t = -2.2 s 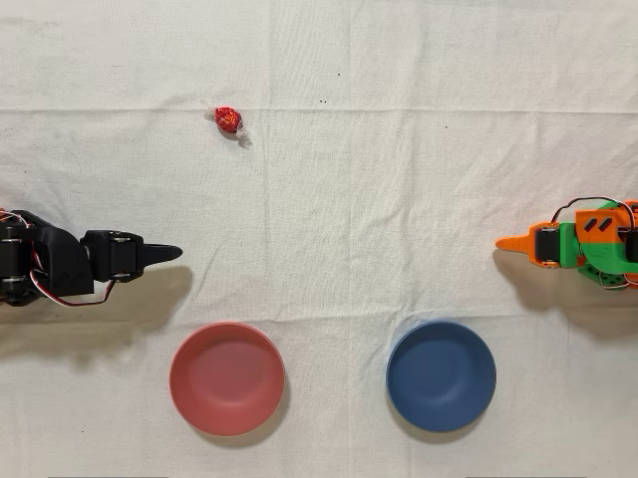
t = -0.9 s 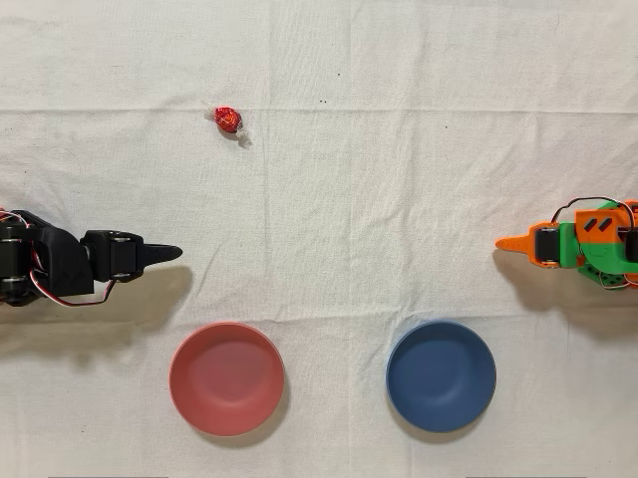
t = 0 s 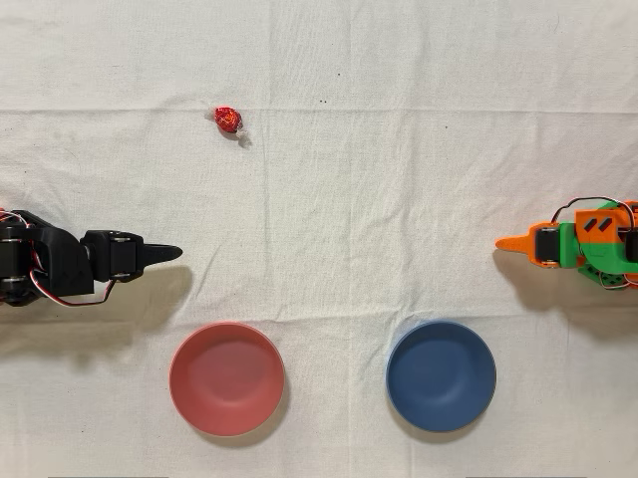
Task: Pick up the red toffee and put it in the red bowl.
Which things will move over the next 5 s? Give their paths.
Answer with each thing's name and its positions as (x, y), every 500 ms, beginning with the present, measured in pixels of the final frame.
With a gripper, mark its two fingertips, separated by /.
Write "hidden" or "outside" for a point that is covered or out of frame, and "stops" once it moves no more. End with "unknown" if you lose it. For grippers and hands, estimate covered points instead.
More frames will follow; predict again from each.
gripper: (179, 252)/(179, 252) (179, 250)/(179, 250) (182, 258)/(182, 258) (188, 255)/(188, 255) (203, 210)/(203, 210) (186, 122)/(186, 121) (200, 98)/(202, 94) (210, 94)/(224, 58) (206, 124)/(222, 89) (220, 131)/(234, 95) (220, 135)/(235, 100)

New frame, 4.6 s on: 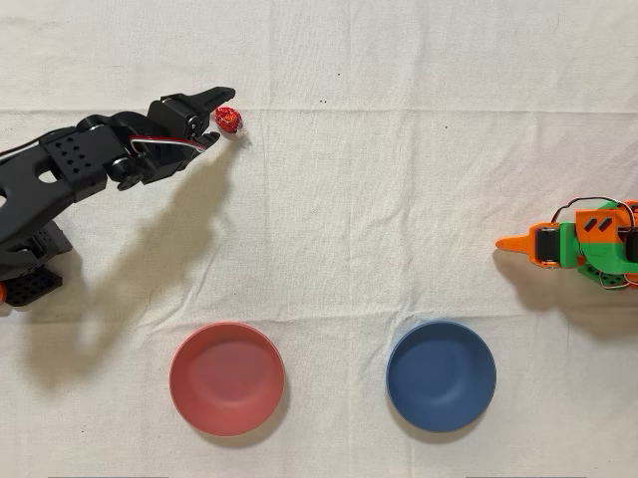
red wrapped toffee: (228, 121) (228, 121) (229, 121) (229, 121) (229, 121) (229, 121) (226, 123) (217, 131) (224, 159) (233, 226) (232, 284)
gripper: (221, 131)/(235, 95) (221, 135)/(236, 100) (222, 138)/(237, 105) (228, 136)/(241, 106) (231, 134)/(241, 112) (227, 134)/(240, 109) (224, 135)/(230, 123) (216, 137)/(221, 127) (224, 166)/(230, 157) (232, 230)/(240, 222) (232, 290)/(240, 284)

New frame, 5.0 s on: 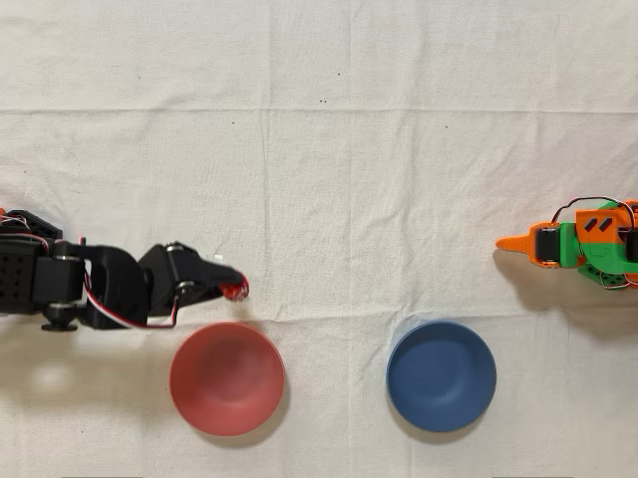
red wrapped toffee: (232, 284) (226, 352) (224, 369) (223, 386) (246, 363) (252, 356) stops
gripper: (232, 290)/(240, 284) (225, 352)/(234, 348) (222, 379)/(232, 376) (222, 388)/(232, 385) (221, 389)/(243, 385) (213, 382)/(242, 377) (193, 350)/(217, 344) (191, 276)/(201, 272) (180, 249)/(180, 249) (180, 248)/(180, 248) (183, 253)/(183, 253)

